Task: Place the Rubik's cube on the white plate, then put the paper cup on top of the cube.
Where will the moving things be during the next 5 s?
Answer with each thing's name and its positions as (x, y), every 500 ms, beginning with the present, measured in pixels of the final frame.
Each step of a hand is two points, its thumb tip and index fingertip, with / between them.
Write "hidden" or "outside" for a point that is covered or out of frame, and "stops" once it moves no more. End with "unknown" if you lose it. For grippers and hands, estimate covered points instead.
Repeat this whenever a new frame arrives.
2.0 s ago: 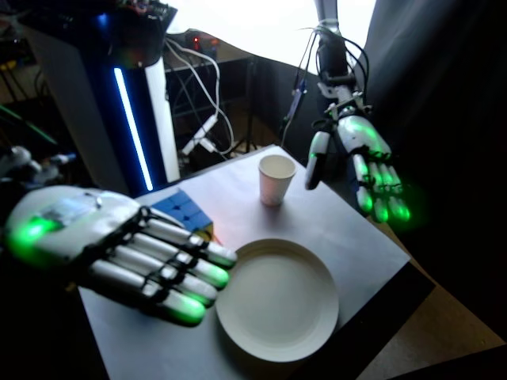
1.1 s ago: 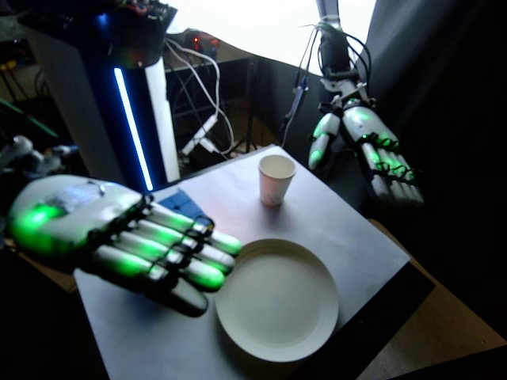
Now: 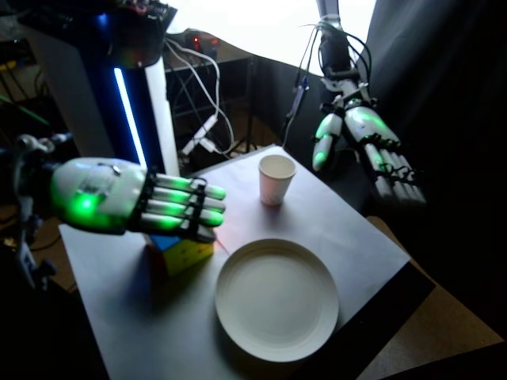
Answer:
Rubik's cube: (179, 233) (179, 233) (179, 233) (177, 233) (178, 232) (191, 235) (250, 244) (273, 272) (276, 279) (279, 285) (280, 286)
left robot hand: (168, 199)/(224, 193) (176, 198)/(226, 206) (181, 199)/(227, 211) (176, 207)/(218, 218) (177, 207)/(219, 217) (189, 199)/(234, 198) (250, 206)/(295, 206) (277, 234)/(326, 249) (273, 240)/(336, 268) (275, 239)/(342, 274) (263, 239)/(328, 279)
right robot hand: (317, 169)/(387, 199) (317, 171)/(389, 199) (318, 173)/(389, 199) (318, 174)/(391, 199) (320, 175)/(391, 199) (322, 176)/(393, 199) (325, 177)/(396, 199) (327, 177)/(400, 199) (329, 178)/(403, 199) stops

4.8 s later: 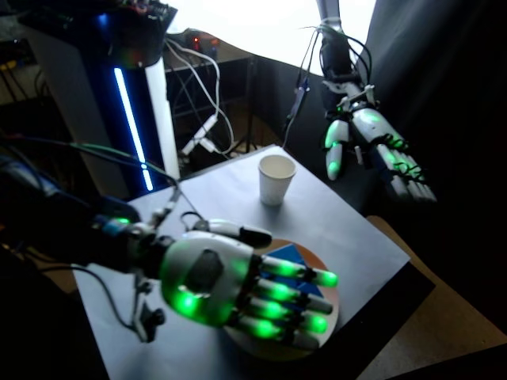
Rubik's cube: (280, 286) (280, 286) (276, 281) (273, 275) stops
white paper cup: (276, 180) (276, 180) (276, 180) (276, 180) (276, 180) (276, 180) (276, 180) (276, 180) (276, 180) (283, 176) (296, 168)
left robot hand: (271, 240)/(337, 280) (251, 238)/(315, 277) (240, 236)/(301, 262) (229, 235)/(286, 247) (200, 235)/(254, 240) (146, 239)/(197, 244) (104, 241)/(152, 248) (108, 243)/(159, 256) (109, 244)/(161, 261) stops
right robot hand: (333, 179)/(404, 199) (332, 179)/(405, 200) (333, 177)/(405, 198) (334, 175)/(406, 195) (324, 168)/(392, 186) (298, 152)/(356, 167) (269, 137)/(314, 150) (250, 139)/(277, 162) (253, 154)/(265, 180) (264, 158)/(270, 179) (275, 153)/(283, 166)

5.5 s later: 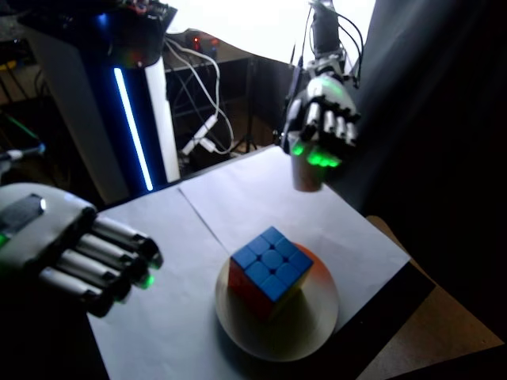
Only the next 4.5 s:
white paper cup: (308, 161) (310, 182) (310, 204) (298, 229) (287, 241) (273, 256) stops
left robot hand: (111, 245)/(160, 264) (116, 245)/(167, 262) (121, 244)/(173, 261) (123, 245)/(177, 262) (125, 246)/(179, 262) (125, 247)/(178, 264) (124, 247)/(177, 264) (114, 233)/(168, 246) (90, 184)/(154, 166) (52, 131)/(116, 93)
right robot hand: (286, 149)/(296, 154) (285, 167)/(304, 176) (282, 187)/(307, 201) (274, 211)/(292, 229) (267, 217)/(283, 248) (258, 210)/(282, 259) (261, 189)/(302, 222) (288, 133)/(357, 114) (309, 86)/(374, 54) (321, 60)/(380, 12)

